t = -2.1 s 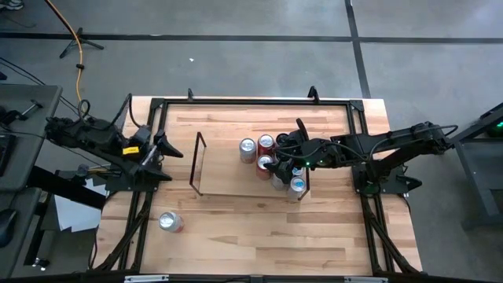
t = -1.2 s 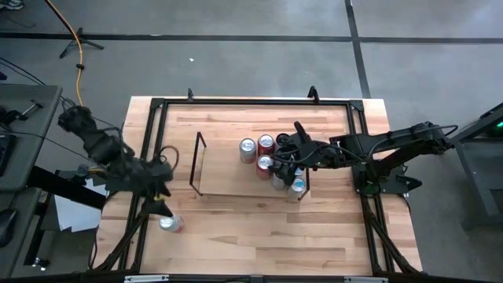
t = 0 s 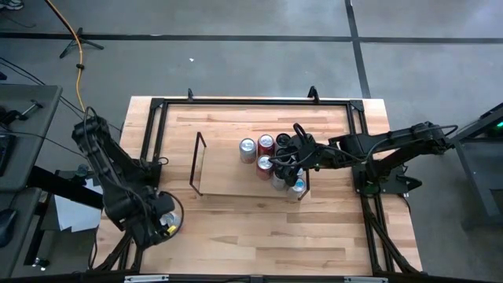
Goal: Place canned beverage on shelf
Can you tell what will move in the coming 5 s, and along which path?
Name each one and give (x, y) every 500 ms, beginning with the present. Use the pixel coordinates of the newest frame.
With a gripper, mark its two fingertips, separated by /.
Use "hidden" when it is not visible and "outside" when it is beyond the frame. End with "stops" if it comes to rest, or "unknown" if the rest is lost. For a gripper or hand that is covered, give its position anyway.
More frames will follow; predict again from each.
silver and pink beverage can: (171, 222) (171, 222) (171, 222) (171, 222) (171, 222) (171, 222) (171, 222) (168, 224) (166, 226) (167, 226) (200, 193)
robot's left gripper: (158, 207)/(166, 227) (163, 206)/(167, 228) (166, 212)/(170, 234) (166, 213)/(170, 234) (168, 213)/(172, 234) (170, 211)/(174, 232) (169, 214)/(172, 231) (166, 216)/(170, 229) (160, 218)/(162, 232) (163, 218)/(163, 231) (200, 187)/(198, 201)
robot's right gripper: (273, 168)/(284, 151) (273, 167)/(284, 150) (273, 164)/(285, 148) (273, 164)/(285, 148) (273, 163)/(285, 146) (273, 162)/(285, 146) (273, 162)/(285, 146) (273, 162)/(285, 146) (273, 157)/(287, 142) stops

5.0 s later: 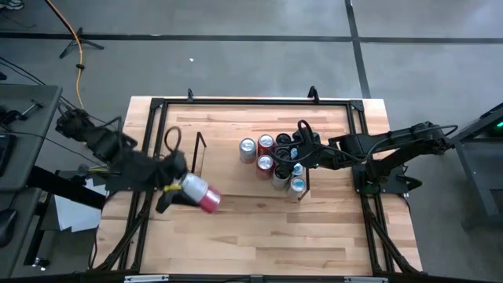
silver and pink beverage can: (200, 193) (221, 178) (235, 177) (241, 175) stops
robot's left gripper: (200, 187)/(198, 201) (219, 160)/(218, 176) (241, 166)/(233, 178) (242, 171)/(233, 182) (247, 166)/(238, 177) (247, 169)/(237, 180) (248, 168)/(240, 180) (244, 164)/(236, 177) (245, 166)/(236, 180) (244, 159)/(234, 175) (236, 151)/(231, 170)
robot's right gripper: (273, 155)/(288, 144) (271, 160)/(285, 149) (279, 168)/(292, 155) stops

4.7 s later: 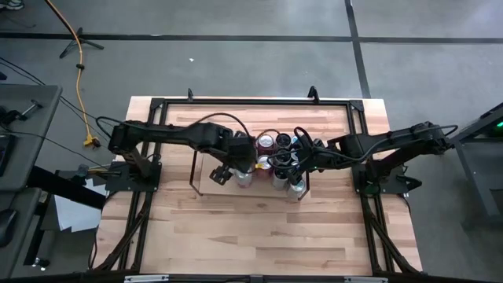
silver and pink beverage can: (244, 176) (244, 176) (244, 176) (244, 176) (244, 176) (247, 169) stops
robot's left gripper: (243, 156)/(233, 172) (229, 155)/(227, 175) (231, 171)/(233, 185) (238, 191)/(238, 191) (240, 186)/(240, 186) (241, 177)/(241, 177) (241, 174)/(241, 174) (241, 172)/(241, 172) (233, 172)/(234, 172) (213, 144)/(213, 144) (213, 137)/(213, 137)
robot's right gripper: (281, 169)/(295, 156) (281, 168)/(294, 154) (281, 168)/(295, 154) (281, 168)/(295, 154) (281, 167)/(295, 153) (281, 167)/(295, 153) (280, 167)/(294, 152) (280, 166)/(293, 152) (280, 167)/(293, 153) (266, 161)/(277, 146) (259, 155)/(267, 137)

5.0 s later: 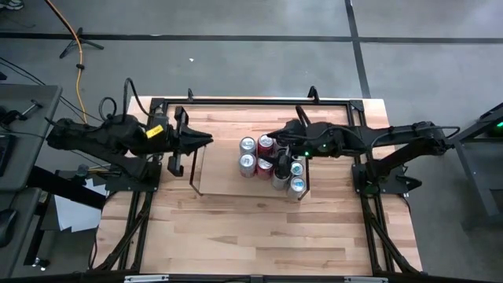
robot's left gripper: (213, 137)/(213, 137) (205, 137)/(205, 137) (193, 139)/(193, 139) (188, 143)/(188, 143) (197, 156)/(197, 156) (198, 161)/(198, 161) stops
robot's right gripper: (259, 155)/(267, 137) (283, 147)/(283, 146) (297, 151)/(297, 151) (303, 159)/(303, 159) (307, 160)/(307, 160) (307, 159)/(307, 159) (307, 157)/(307, 157) (318, 167)/(318, 167) (333, 156)/(333, 156) (326, 166)/(326, 166) (324, 162)/(324, 162)

